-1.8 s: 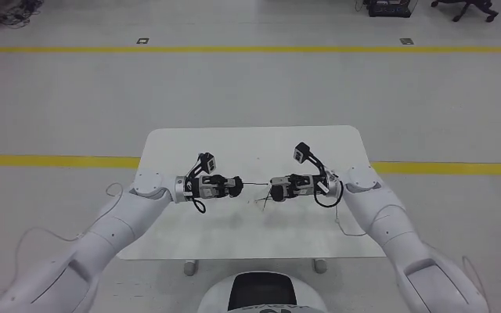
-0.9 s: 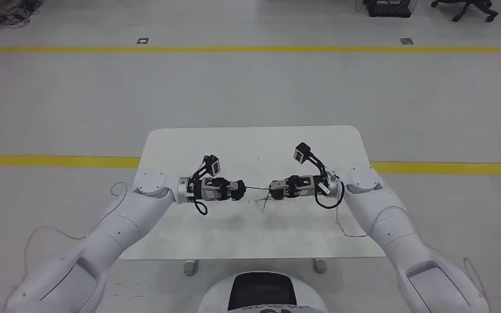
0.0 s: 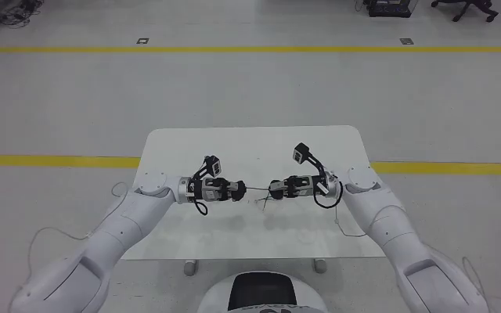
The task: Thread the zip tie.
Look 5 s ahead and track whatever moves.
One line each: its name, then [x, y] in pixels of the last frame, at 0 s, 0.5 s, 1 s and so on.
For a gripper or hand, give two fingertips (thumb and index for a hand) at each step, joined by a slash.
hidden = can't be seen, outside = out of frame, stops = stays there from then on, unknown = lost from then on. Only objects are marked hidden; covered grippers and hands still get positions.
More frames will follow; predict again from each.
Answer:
hand on the left: [243, 186]/[246, 189] [243, 186]/[246, 189] [243, 186]/[246, 189] [246, 184]/[246, 190] [249, 181]/[245, 192] [249, 179]/[245, 193] [251, 175]/[248, 190] [253, 175]/[250, 190] [254, 177]/[251, 192] [256, 180]/[254, 192] [258, 183]/[256, 190]
robot's left gripper: [245, 189]/[245, 188] [245, 188]/[245, 188] [246, 189]/[246, 188] [246, 189]/[246, 188] [244, 198]/[246, 179] [246, 199]/[247, 177] [247, 193]/[247, 171] [250, 196]/[250, 173] [252, 198]/[251, 175] [253, 199]/[253, 177] [257, 195]/[257, 181]

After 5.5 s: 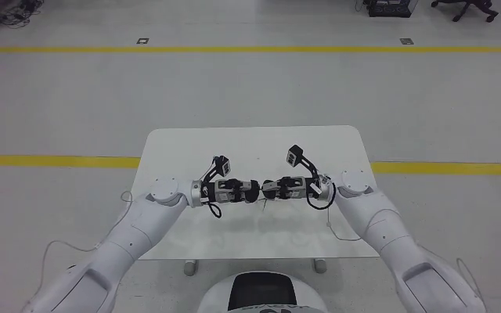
black zip tie: [249, 189] [248, 189] [248, 189] [247, 189] [247, 189] [247, 189] [246, 188] [241, 185] [235, 185] [227, 186] [227, 186]
hand on the left: [257, 186]/[258, 189] [256, 186]/[258, 189] [256, 186]/[258, 189] [256, 186]/[258, 189] [256, 187]/[258, 189] [256, 187]/[258, 189] [255, 186]/[258, 189] [251, 183]/[253, 185] [246, 184]/[247, 185] [239, 185]/[240, 186] [239, 185]/[240, 186]
hand on the right: [261, 188]/[263, 189] [261, 188]/[262, 189] [260, 188]/[262, 189] [260, 188]/[261, 189] [259, 188]/[261, 189] [259, 187]/[261, 190] [263, 182]/[264, 189] [278, 171]/[277, 186] [278, 171]/[277, 186] [277, 171]/[277, 186] [275, 168]/[276, 182]
robot's left gripper: [258, 191]/[258, 185] [258, 188]/[258, 188] [258, 189]/[258, 186] [258, 189]/[258, 188] [259, 190]/[259, 188] [259, 190]/[259, 189] [258, 189]/[258, 188] [254, 185]/[254, 185] [246, 185]/[246, 185] [239, 185]/[239, 185] [239, 185]/[239, 185]
robot's right gripper: [261, 189]/[261, 189] [262, 189]/[262, 189] [260, 188]/[260, 188] [260, 188]/[260, 189] [260, 189]/[260, 189] [259, 188]/[259, 189] [262, 182]/[262, 192] [280, 170]/[276, 191] [280, 170]/[276, 191] [280, 170]/[276, 191] [274, 165]/[276, 184]

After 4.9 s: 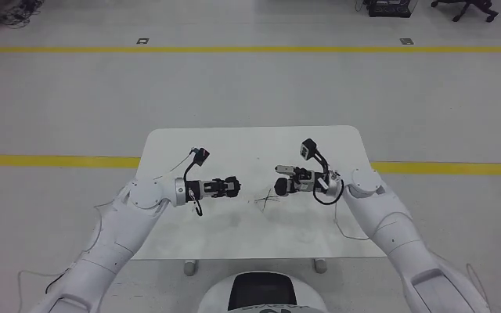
hand on the right: [276, 168]/[276, 183] [271, 166]/[276, 180] [271, 174]/[281, 179] [271, 183]/[284, 179] [267, 185]/[279, 179] [265, 192]/[276, 185] [264, 200]/[273, 192] [264, 203]/[271, 196] [265, 205]/[271, 199] stops
robot's right gripper: [277, 167]/[276, 188] [271, 165]/[275, 184] [268, 171]/[278, 186] [271, 183]/[291, 181] [267, 184]/[289, 175] [266, 193]/[289, 172] [264, 203]/[283, 174] [262, 204]/[280, 174] [265, 206]/[279, 173] [264, 209]/[278, 176] [265, 212]/[279, 181]

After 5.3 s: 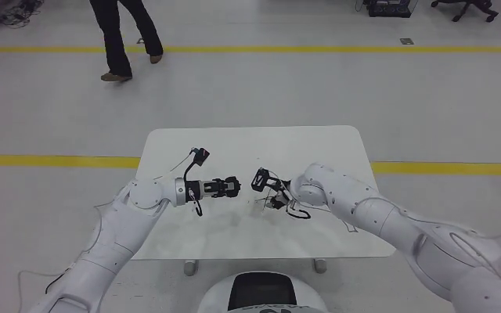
robot's right gripper: [266, 209]/[276, 188] [265, 208]/[274, 190] [267, 211]/[276, 195] [268, 218]/[277, 201] [267, 213]/[274, 198] [267, 213]/[274, 200] [265, 214]/[271, 203] [267, 210]/[270, 204] [269, 209]/[269, 209] stops

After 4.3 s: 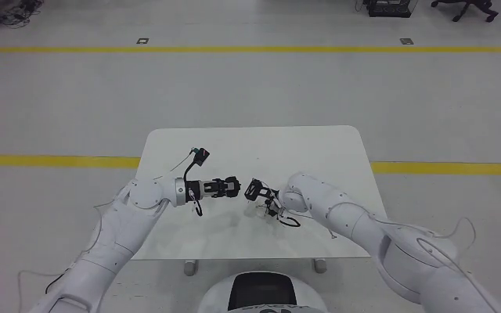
black zip tie: [227, 186] [227, 186] [227, 186] [227, 186] [227, 186] [227, 186] [227, 186] [227, 186] [228, 185] [230, 192] [233, 199]
black zip tie: [268, 205] [268, 205] [268, 205] [269, 205] [270, 201] [269, 195] [264, 191] [272, 195] [274, 193] [273, 194] [268, 193]
hand on the left: [239, 185]/[240, 186] [239, 185]/[240, 186] [239, 185]/[240, 186] [239, 185]/[240, 186] [239, 185]/[240, 186] [239, 185]/[240, 186] [239, 185]/[240, 186] [239, 185]/[240, 186] [239, 183]/[241, 184] [241, 190]/[243, 190] [242, 196]/[243, 195]
hand on the right: [267, 207]/[269, 209] [266, 205]/[268, 207] [266, 205]/[269, 207] [268, 204]/[271, 206] [269, 201]/[272, 203] [271, 194]/[272, 197] [264, 190]/[266, 193] [271, 194]/[273, 192] [274, 194]/[277, 190] [272, 194]/[275, 191] [267, 195]/[271, 192]
robot's left gripper: [239, 185]/[239, 185] [239, 185]/[239, 185] [239, 185]/[239, 185] [239, 185]/[239, 185] [239, 185]/[239, 185] [239, 185]/[239, 185] [239, 185]/[239, 185] [239, 185]/[239, 185] [239, 185]/[239, 185] [240, 186]/[240, 186] [243, 195]/[243, 195]
robot's right gripper: [267, 210]/[269, 207] [267, 210]/[269, 207] [269, 209]/[269, 209] [272, 208]/[272, 208] [271, 205]/[271, 205] [270, 194]/[270, 193] [265, 191]/[265, 191] [270, 194]/[270, 194] [273, 193]/[273, 193] [276, 194]/[276, 194] [268, 192]/[268, 192]

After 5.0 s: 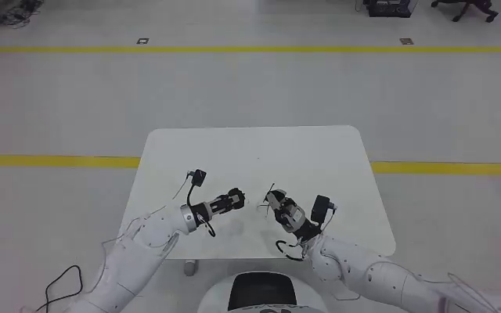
black zip tie: [268, 193] [264, 193] [257, 186] [255, 187] stops
hand on the right: [267, 195]/[271, 192] [261, 196]/[265, 192] [256, 187]/[260, 185] [254, 188]/[258, 185] stops
robot's right gripper: [268, 192]/[268, 192] [262, 193]/[263, 193] [257, 185]/[257, 185] [254, 187]/[254, 187] stops

